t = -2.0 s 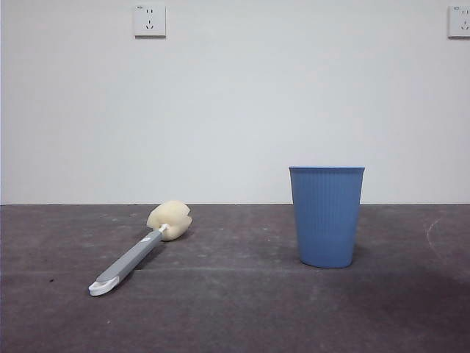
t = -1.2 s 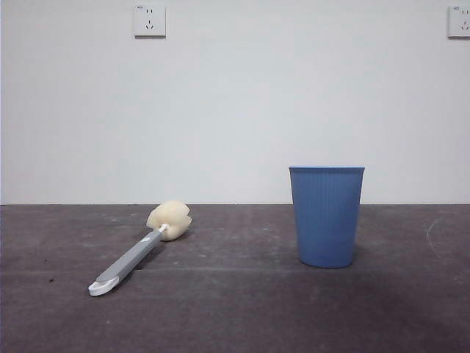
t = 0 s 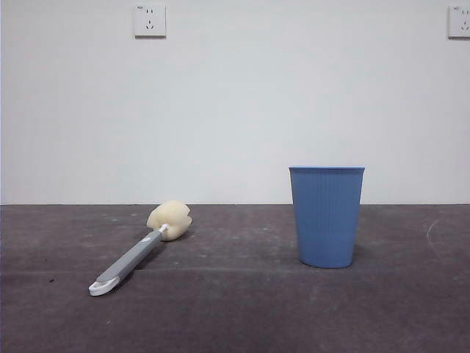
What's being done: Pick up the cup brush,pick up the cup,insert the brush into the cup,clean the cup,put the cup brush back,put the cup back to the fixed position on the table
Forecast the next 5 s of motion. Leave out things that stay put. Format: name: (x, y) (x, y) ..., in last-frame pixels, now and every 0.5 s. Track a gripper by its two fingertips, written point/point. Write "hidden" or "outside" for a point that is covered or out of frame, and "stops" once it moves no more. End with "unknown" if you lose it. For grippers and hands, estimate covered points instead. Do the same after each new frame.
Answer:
sponge cup brush with grey handle: (143, 246) (143, 246) (143, 246) (143, 246) (143, 246) (147, 244) (161, 215) (128, 79) (90, 3) (83, 0) (84, 0)
left gripper: outside outside (17, 54)/(74, 47) (80, 225)/(161, 222) (79, 265)/(158, 272) (102, 276)/(147, 283) (107, 242)/(129, 248) (54, 96)/(83, 102) (6, 8)/(26, 12) (0, 1)/(8, 5) (0, 1)/(6, 7)
right gripper: outside outside outside outside outside outside outside (427, 43)/(469, 85) (397, 112)/(450, 152) (343, 197)/(402, 222) (305, 233)/(359, 241)

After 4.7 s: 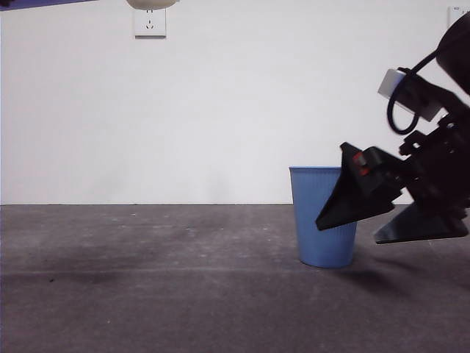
sponge cup brush with grey handle: (84, 0) (85, 0) (89, 9) (99, 28) (129, 86) (156, 138) (176, 171) (177, 189) (127, 171) (161, 163) (197, 188)
blue ribbed plastic cup: (327, 215) (327, 215) (335, 187) (359, 157) (416, 136) (395, 152) (347, 166) (311, 193) (315, 190) (310, 187) (314, 188)
left gripper: (0, 1)/(6, 7) (0, 1)/(6, 7) outside outside outside outside (9, 170)/(10, 179) (43, 196)/(50, 205) outside outside (63, 200)/(71, 207)
right gripper: (318, 226)/(376, 239) (294, 239)/(345, 242) (308, 214)/(356, 216) (347, 190)/(384, 185) (447, 179)/(450, 154) (444, 194)/(428, 166) (393, 204)/(369, 173) (362, 227)/(335, 192) (364, 222)/(337, 189) (360, 220)/(333, 186) (364, 219)/(337, 187)

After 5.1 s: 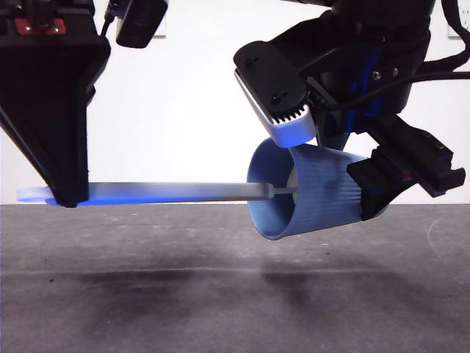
sponge cup brush with grey handle: (201, 191) (154, 171) (117, 136) (98, 90) (92, 56) (114, 98) (134, 188) (140, 239) (137, 240) stops
blue ribbed plastic cup: (314, 188) (313, 187) (310, 181) (313, 143) (337, 53) hidden hidden hidden (362, 0) (341, 0) (309, 48)
left gripper: (63, 200)/(71, 207) outside outside outside (0, 16)/(3, 19) (43, 101)/(60, 105) (82, 213)/(107, 217) (92, 268)/(115, 273) (85, 273)/(122, 273) (67, 246)/(130, 238) (44, 184)/(116, 171)
right gripper: (364, 219)/(338, 187) (361, 221)/(336, 187) (356, 219)/(333, 185) (346, 189)/(337, 159) (336, 90)/(354, 70) outside outside outside outside outside (290, 63)/(334, 63)

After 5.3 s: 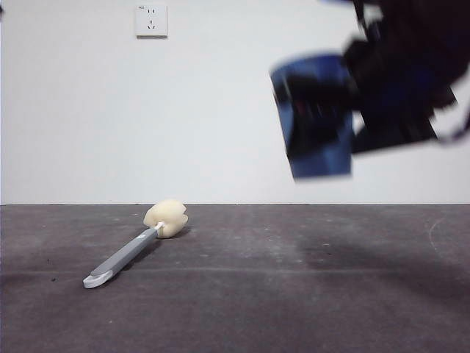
blue ribbed plastic cup: (314, 116) (314, 208) (318, 212) stops
right gripper: (290, 154)/(339, 149) (290, 237)/(335, 230) (292, 238)/(338, 234) (290, 243)/(337, 239) (290, 262)/(356, 255) (364, 177)/(430, 203) (416, 19)/(468, 96) outside outside outside outside

